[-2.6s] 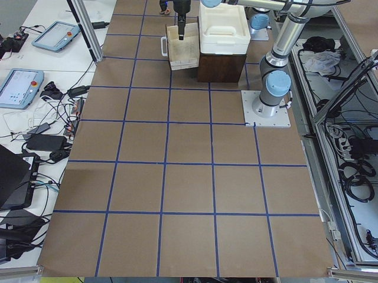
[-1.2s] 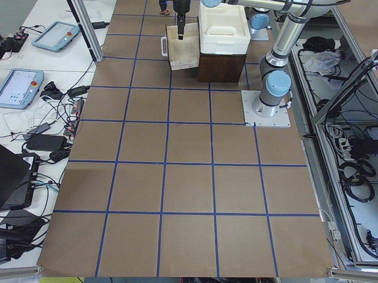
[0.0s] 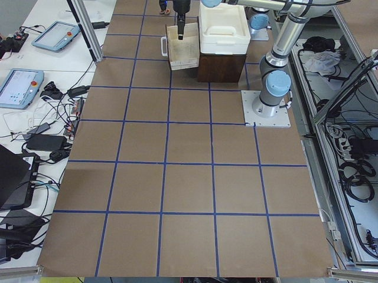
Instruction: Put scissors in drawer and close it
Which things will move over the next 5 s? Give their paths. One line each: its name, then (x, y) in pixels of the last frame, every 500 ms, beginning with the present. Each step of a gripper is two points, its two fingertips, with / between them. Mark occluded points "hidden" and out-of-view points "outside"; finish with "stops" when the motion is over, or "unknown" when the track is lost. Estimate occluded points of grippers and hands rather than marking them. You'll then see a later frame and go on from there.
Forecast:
robot's right gripper: outside outside outside outside outside outside (167, 2)/(156, 2) (169, 4)/(158, 5) (169, 6)/(159, 7) (168, 7)/(161, 8) (166, 6)/(162, 6)

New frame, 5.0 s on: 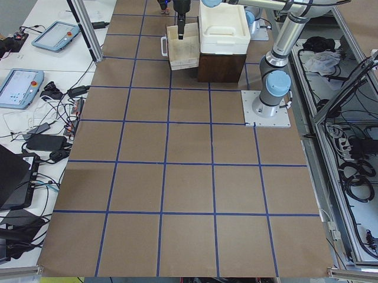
orange-handled scissors: (165, 10) hidden (168, 5) (170, 11) (173, 23) (176, 33) (179, 41) (181, 47) (180, 50) stops
robot's left gripper: (181, 40)/(181, 28) (181, 40)/(181, 28) (181, 40)/(181, 28) (181, 40)/(181, 28) (181, 40)/(181, 28) (181, 40)/(181, 28) (181, 40)/(181, 28) (181, 40)/(182, 28) (182, 40)/(182, 28) (179, 41)/(178, 29) (169, 46)/(167, 34)
robot's right gripper: (166, 6)/(162, 6) outside outside (171, 4)/(166, 4) (178, 19)/(173, 19) (182, 32)/(177, 31) (183, 40)/(179, 39) (185, 45)/(181, 45) (186, 45)/(180, 45) (187, 39)/(173, 35) (180, 25)/(171, 16)

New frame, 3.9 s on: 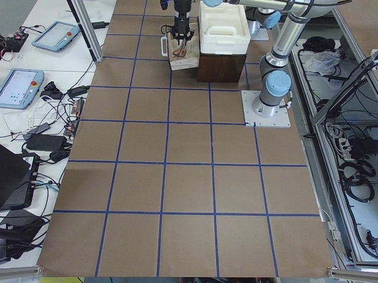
robot's left gripper: (182, 40)/(182, 28) (179, 40)/(179, 28) (170, 45)/(168, 33) (159, 51)/(157, 40) (151, 49)/(150, 38) (150, 52)/(149, 42) (151, 59)/(151, 50) (157, 62)/(157, 54) (162, 60)/(161, 52) (164, 58)/(162, 49) (167, 57)/(165, 49)
robot's right gripper: (186, 45)/(180, 45) (187, 40)/(174, 37) (181, 26)/(171, 18) (174, 13)/(170, 4) outside outside outside outside outside outside outside

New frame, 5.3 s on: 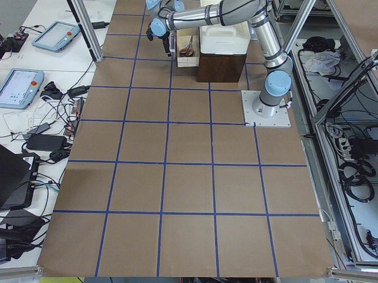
wooden drawer with white handle: (191, 44) (197, 44) (202, 43) (208, 42) (212, 42) stops
robot's left gripper: (170, 57)/(168, 49) (175, 56)/(174, 48) (181, 57)/(181, 49) (187, 55)/(186, 48) (192, 56)/(191, 48) (189, 52)/(188, 44) (176, 38)/(175, 29) (178, 30)/(176, 21) (184, 32)/(181, 22) (183, 40)/(181, 28) (174, 41)/(173, 29)

